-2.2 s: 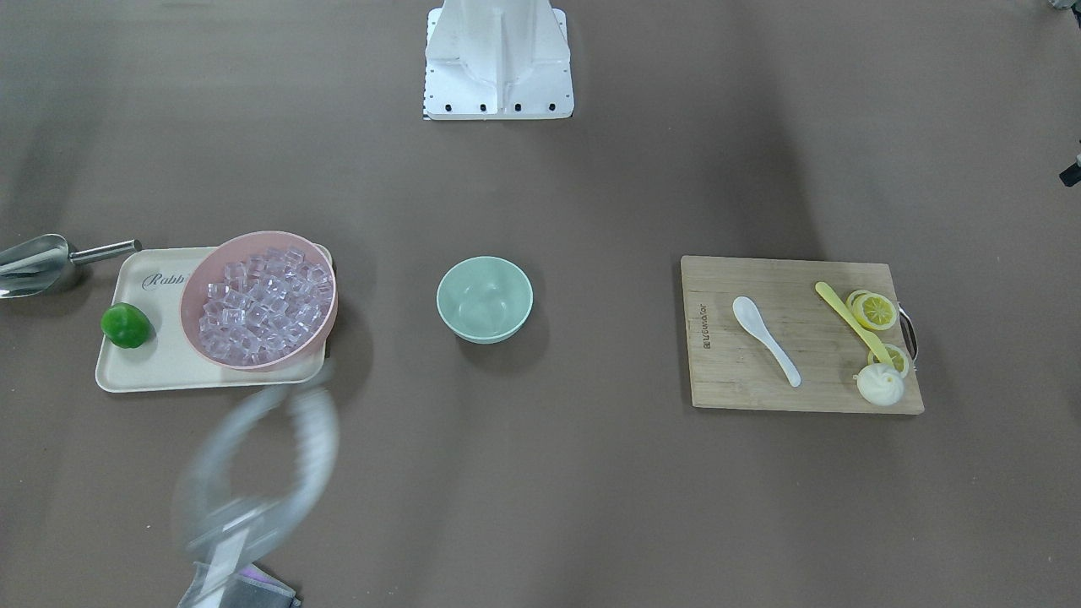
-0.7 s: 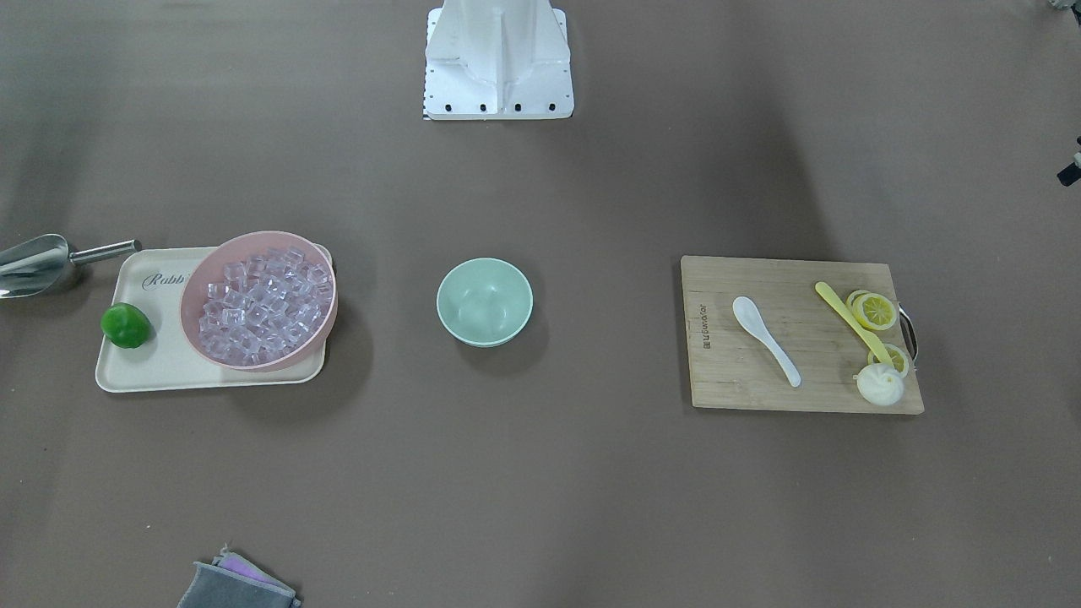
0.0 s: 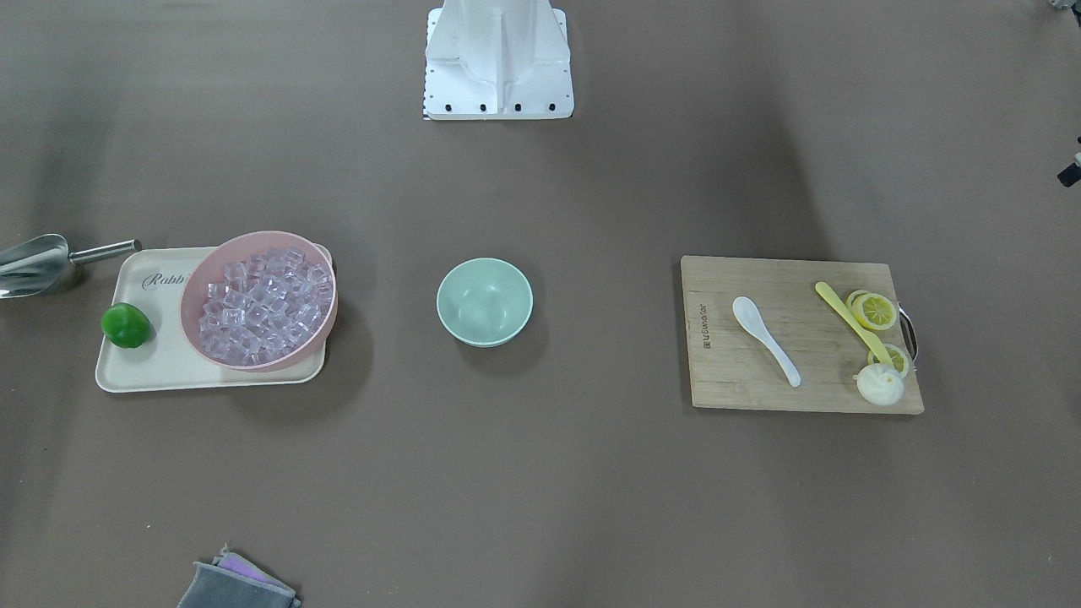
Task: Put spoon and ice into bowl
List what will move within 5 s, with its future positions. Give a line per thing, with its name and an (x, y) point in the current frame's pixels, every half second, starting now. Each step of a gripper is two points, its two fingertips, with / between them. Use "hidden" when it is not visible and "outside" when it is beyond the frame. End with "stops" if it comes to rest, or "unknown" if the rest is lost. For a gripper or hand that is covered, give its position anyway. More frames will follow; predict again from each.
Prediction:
clear ice cube: (231, 316) (231, 316) (231, 316) (231, 316) (231, 316) (231, 316) (231, 316) (231, 316) (312, 312) (392, 308) (470, 304)
robot's left gripper: outside/(1056, 186) outside/(1053, 184) outside/(1052, 188) outside/(1053, 192) outside/(1053, 193) outside/(1053, 194) outside/(1053, 195) outside/(1053, 195) outside/(1054, 200) (995, 286)/(948, 276) (847, 313)/(801, 313)
robot's right gripper: outside (109, 241)/(50, 251) (248, 283)/(195, 288) (267, 299)/(226, 303) (257, 304)/(216, 309) (251, 317)/(211, 324) (248, 321)/(218, 326) (243, 320)/(222, 325) (324, 304)/(303, 308) (444, 292)/(425, 293) (479, 308)/(460, 309)

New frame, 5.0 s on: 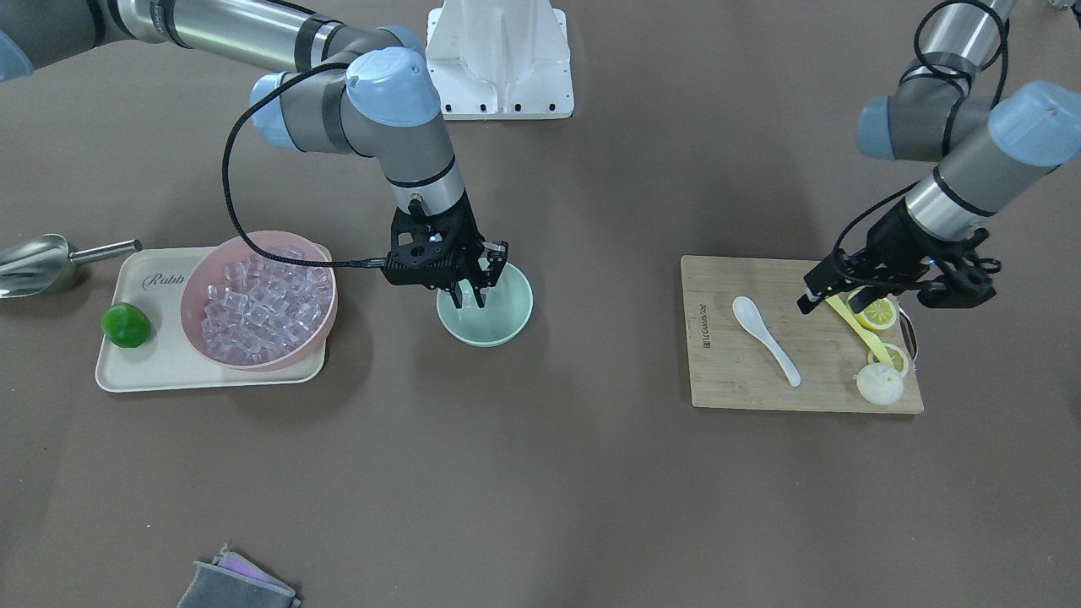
white spoon: (764, 338) (764, 338) (764, 338) (761, 339) (758, 340) (755, 341) (708, 344) (655, 348) (519, 318) (505, 317) (500, 318)
robot's left gripper: (851, 312)/(804, 312) (794, 335)/(758, 337) (790, 345)/(761, 349) (786, 345)/(759, 349) (777, 343)/(751, 346) (764, 345)/(754, 346) (745, 351)/(744, 351) (658, 354)/(656, 354) (514, 315)/(512, 315) (507, 300)/(466, 291) (634, 333)/(568, 318)
robot's right gripper: (478, 308)/(460, 308) (491, 310)/(453, 312) (398, 280)/(330, 284) (325, 289)/(255, 293) (233, 297)/(162, 303) (134, 299)/(60, 308) (67, 294)/outside (2, 285)/outside outside outside outside

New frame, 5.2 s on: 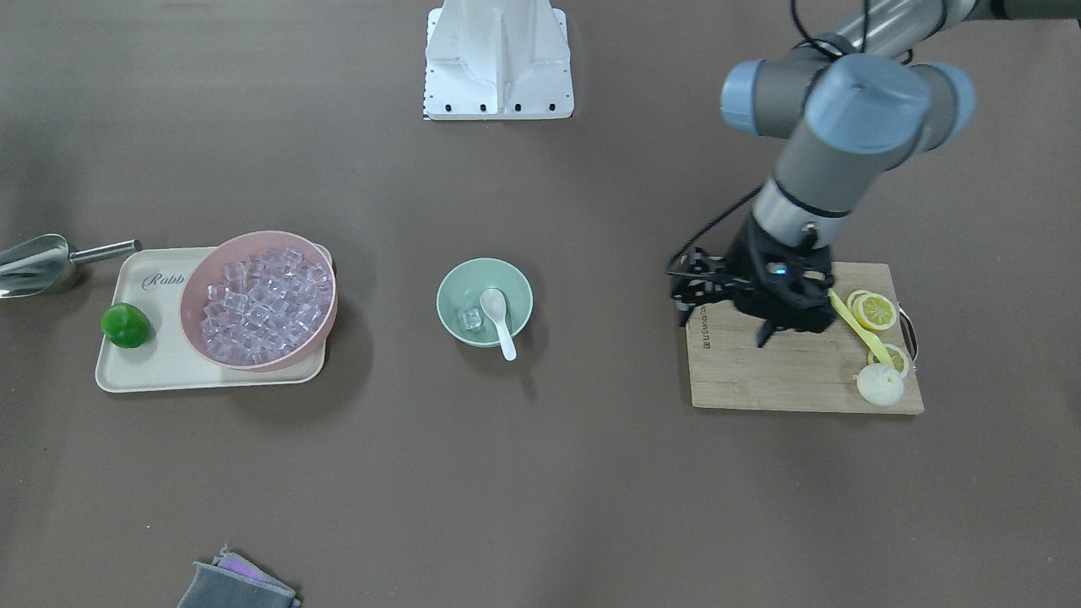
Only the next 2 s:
robot's left gripper: (762, 345)/(692, 325) (1031, 302)/(957, 275) outside/(1067, 225) outside/(1076, 213) outside/(1076, 211)

